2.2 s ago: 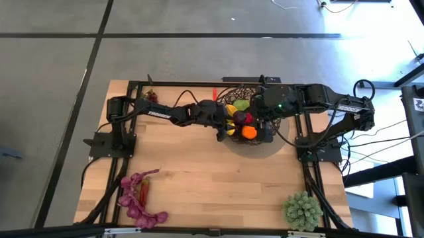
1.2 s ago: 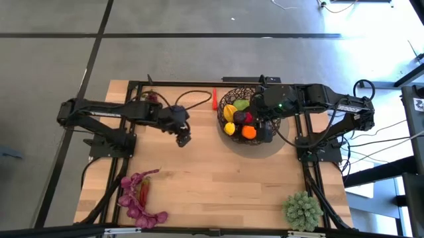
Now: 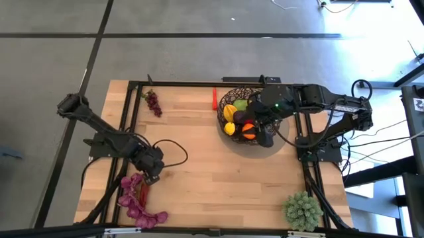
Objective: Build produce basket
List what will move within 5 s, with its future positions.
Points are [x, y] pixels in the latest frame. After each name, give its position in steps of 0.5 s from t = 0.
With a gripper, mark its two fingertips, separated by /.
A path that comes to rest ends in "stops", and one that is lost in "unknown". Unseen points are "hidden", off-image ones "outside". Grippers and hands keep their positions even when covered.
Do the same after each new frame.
string of purple onions: [138, 202] [138, 202] [138, 202] [140, 195] [142, 188] [149, 174] [163, 148] [177, 123] [182, 116] [184, 124] [186, 125]
red chili pepper: [144, 194] [144, 194] [144, 194] [148, 193] [152, 192] stops
robot's left gripper: [148, 167]/[152, 175] [148, 169]/[152, 177] [150, 169]/[153, 175] [156, 175]/[156, 175] [157, 166]/[157, 166] [158, 150]/[158, 150] [170, 110]/[170, 110] [183, 87]/[183, 87] [189, 89]/[189, 89] [191, 95]/[191, 96] [192, 96]/[192, 96]
robot's right gripper: [240, 134]/[238, 123] [240, 134]/[238, 123] [240, 134]/[238, 123] [240, 134]/[238, 123] [240, 134]/[238, 123] [240, 134]/[238, 123] [222, 129]/[222, 118] [189, 116]/[192, 105] [181, 101]/[187, 90] [179, 100]/[184, 89] [177, 99]/[179, 93]

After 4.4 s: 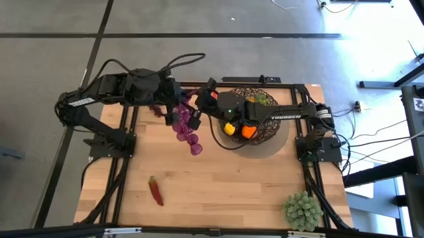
string of purple onions: [184, 124] [185, 125] [186, 123] [190, 120] [211, 113] [231, 106] [252, 97] [266, 96] [270, 103] [271, 108] [270, 111]
robot's left gripper: [191, 95]/[191, 95] [192, 96]/[192, 96] [192, 93]/[192, 95] [194, 93]/[195, 99] [187, 85]/[188, 92] [175, 87]/[177, 94] [178, 93]/[179, 99] [187, 98]/[188, 104] [188, 98]/[189, 104] [188, 98]/[189, 104] [188, 94]/[189, 100]
robot's right gripper: [179, 100]/[185, 89] [177, 99]/[179, 92] [178, 96]/[178, 95] [178, 97]/[178, 96] [179, 97]/[179, 97] [203, 81]/[203, 80] [254, 69]/[255, 68] [269, 72]/[269, 72] [278, 75]/[279, 74] [285, 80]/[286, 80] [277, 87]/[278, 87]

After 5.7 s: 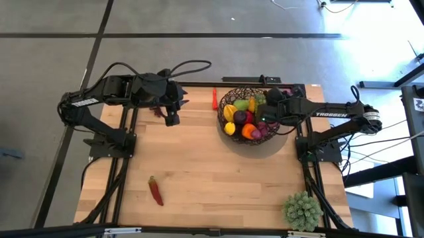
robot's left gripper: [188, 93]/[189, 100] [188, 93]/[189, 100] [173, 101]/[175, 106] [159, 124]/[162, 128] [152, 146]/[154, 150] [156, 150]/[159, 154] [160, 147]/[163, 150] stops
robot's right gripper: [275, 93]/[279, 92] [271, 91]/[276, 87] [265, 85]/[271, 80] [250, 104]/[253, 97] [248, 109]/[251, 101] [246, 107]/[249, 100] [238, 104]/[238, 97] [236, 103]/[235, 99] [234, 104]/[233, 99] stops

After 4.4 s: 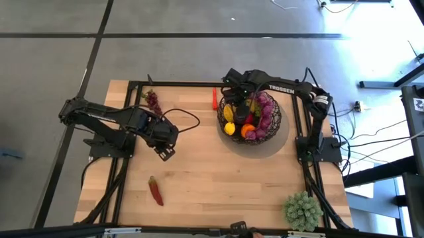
string of purple onions: [262, 116] [262, 116] [262, 112] [264, 106] [271, 104] [282, 111] [278, 114] [272, 113] [268, 112] stops
robot's left gripper: [161, 145]/[164, 148] [161, 145]/[164, 148] [161, 145]/[165, 148] [162, 144]/[164, 148] [169, 136]/[172, 140] [174, 131]/[176, 135] stops
robot's right gripper: [234, 104]/[233, 100] [234, 103]/[233, 102] [236, 90]/[236, 90] [249, 78]/[249, 78] [266, 76]/[266, 76] [280, 83]/[280, 83] [267, 93]/[267, 93] [257, 82]/[257, 82] [258, 80]/[258, 80] stops

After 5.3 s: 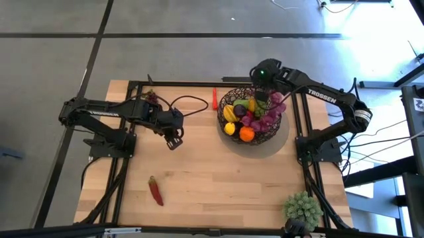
robot's left gripper: [174, 130]/[177, 134] [172, 129]/[175, 133] [160, 127]/[163, 130] [145, 142]/[148, 145] [143, 158]/[148, 159] [143, 179]/[148, 180] [147, 178]/[151, 178] [150, 177]/[154, 177] [150, 177]/[154, 177] [151, 179]/[155, 179] [150, 181]/[152, 181]
robot's right gripper: [260, 81]/[262, 76] [257, 74]/[259, 69] [242, 111]/[242, 105] [238, 125]/[238, 119] [236, 124]/[236, 118] [235, 123]/[235, 117] [232, 122]/[232, 116] stops

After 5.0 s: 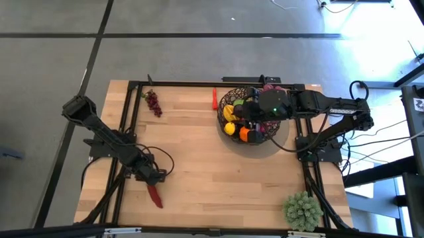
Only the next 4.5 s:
red chili pepper: [154, 194] [148, 194] [165, 163] [188, 125] [195, 107] stops
robot's left gripper: [150, 181]/[152, 181] [151, 180]/[151, 180] [170, 165]/[170, 165] [194, 119]/[194, 119] [199, 94]/[199, 94] [199, 94]/[199, 94] [201, 94]/[201, 94] [202, 95]/[202, 95] [203, 96]/[203, 96] [206, 98]/[206, 98]
robot's right gripper: [232, 121]/[231, 115] [232, 121]/[231, 115] [236, 118]/[236, 111] [237, 116]/[238, 110] [227, 112]/[229, 104] [219, 111]/[222, 102] [206, 116]/[208, 107] [201, 109]/[203, 100] [200, 109]/[202, 100] [200, 109]/[201, 104]

